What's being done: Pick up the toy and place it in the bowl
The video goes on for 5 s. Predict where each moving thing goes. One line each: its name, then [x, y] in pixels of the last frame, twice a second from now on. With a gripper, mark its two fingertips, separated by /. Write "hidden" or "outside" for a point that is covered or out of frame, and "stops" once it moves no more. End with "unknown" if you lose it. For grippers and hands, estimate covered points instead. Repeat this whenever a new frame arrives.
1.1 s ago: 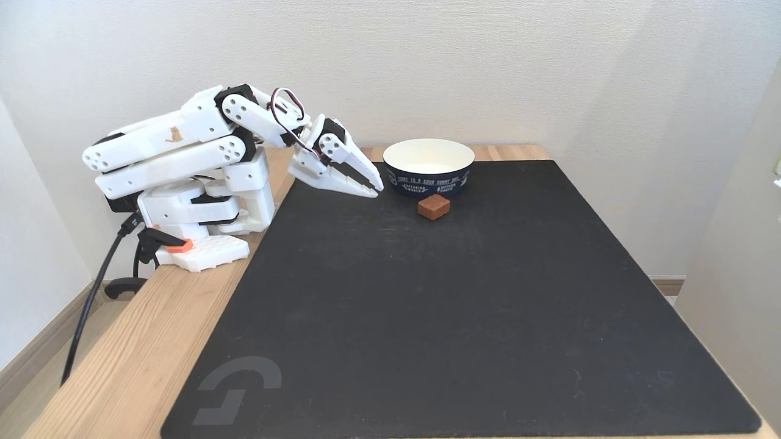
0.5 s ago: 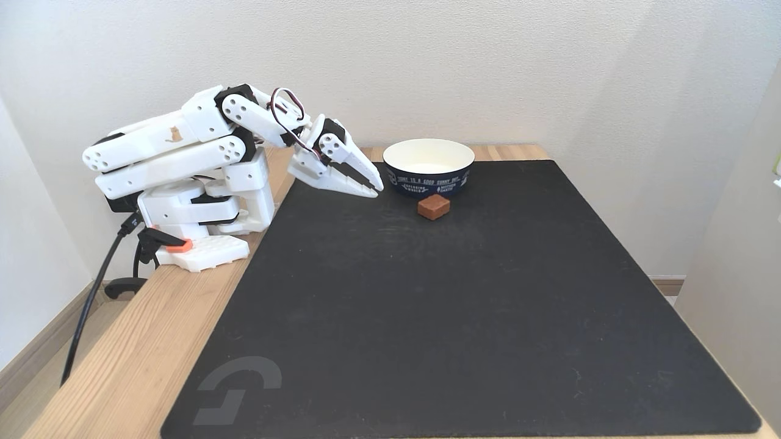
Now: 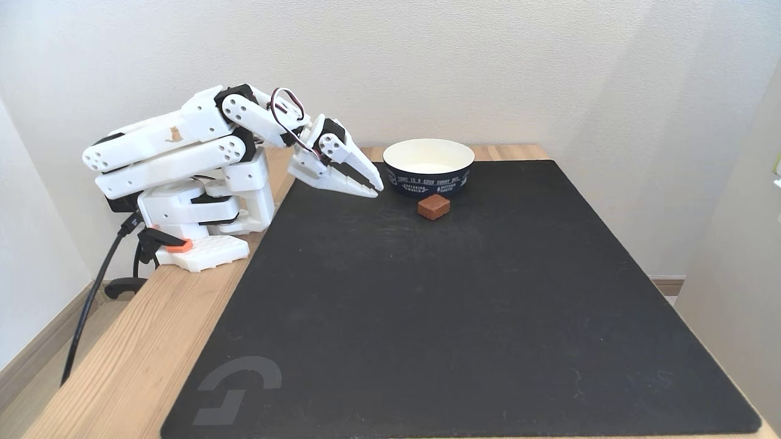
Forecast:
brown wooden block: [433, 207] [433, 207] [433, 207] [433, 207] [433, 207] [434, 207] [434, 207] [437, 182] [442, 141] [444, 127] [442, 156]
white robot gripper: [377, 195]/[382, 189] [377, 195]/[382, 189] [376, 198]/[408, 152] [392, 194]/[447, 161] [406, 220]/[456, 196] [422, 218]/[461, 195] [421, 221]/[460, 201] [426, 196]/[459, 177] [434, 154]/[457, 136] [434, 137]/[449, 121] [419, 156]/[430, 145]

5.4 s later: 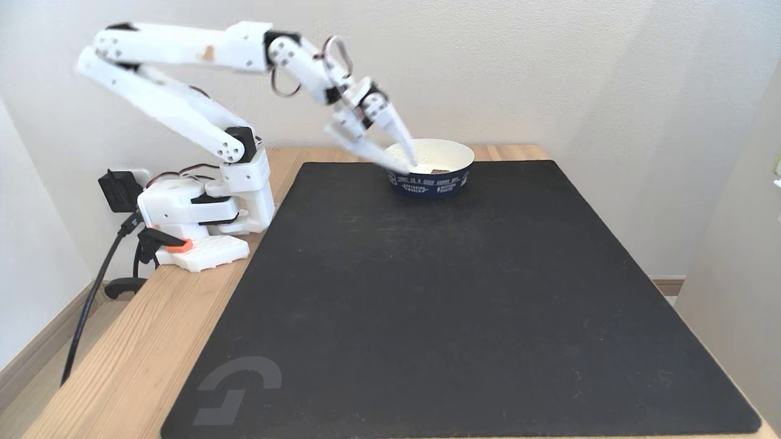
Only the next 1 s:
white robot gripper: [408, 172]/[415, 165] [383, 189]/[389, 183] [378, 196]/[383, 189]

